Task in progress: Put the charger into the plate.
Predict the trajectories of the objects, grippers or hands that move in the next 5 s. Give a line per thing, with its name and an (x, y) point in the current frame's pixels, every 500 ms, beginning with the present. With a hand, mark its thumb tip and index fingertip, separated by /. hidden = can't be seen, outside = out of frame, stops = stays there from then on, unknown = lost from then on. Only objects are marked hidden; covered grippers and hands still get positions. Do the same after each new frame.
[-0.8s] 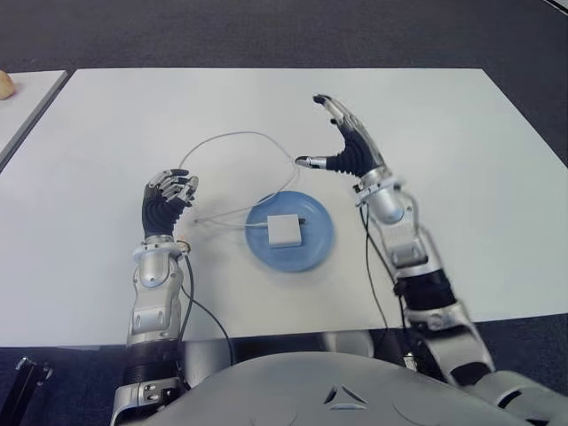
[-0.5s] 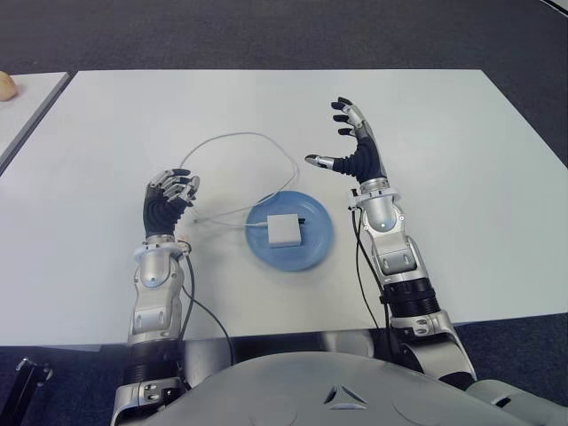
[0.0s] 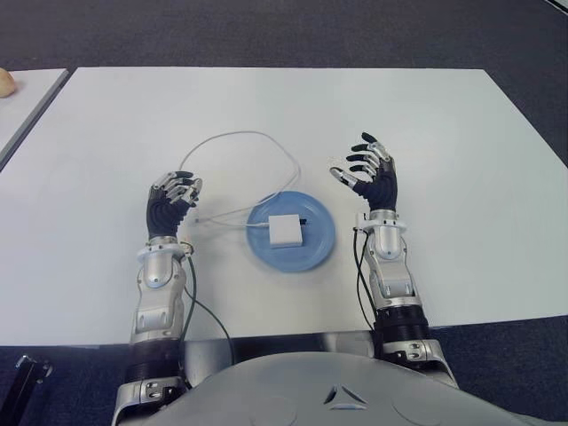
left robot hand: (200, 179)/(193, 174) (201, 179)/(194, 174) (202, 179)/(195, 174) (203, 179)/(196, 174) (203, 179)/(196, 174) (205, 181)/(198, 176) (210, 184)/(204, 179) (216, 188)/(210, 183) (219, 187)/(213, 183) stops
right robot hand: (330, 170)/(351, 148) (334, 181)/(352, 165) (337, 192)/(352, 181) (340, 201)/(352, 195) (343, 203)/(353, 199) (344, 200)/(354, 196) (345, 197)/(354, 194) (346, 196)/(355, 193) stops

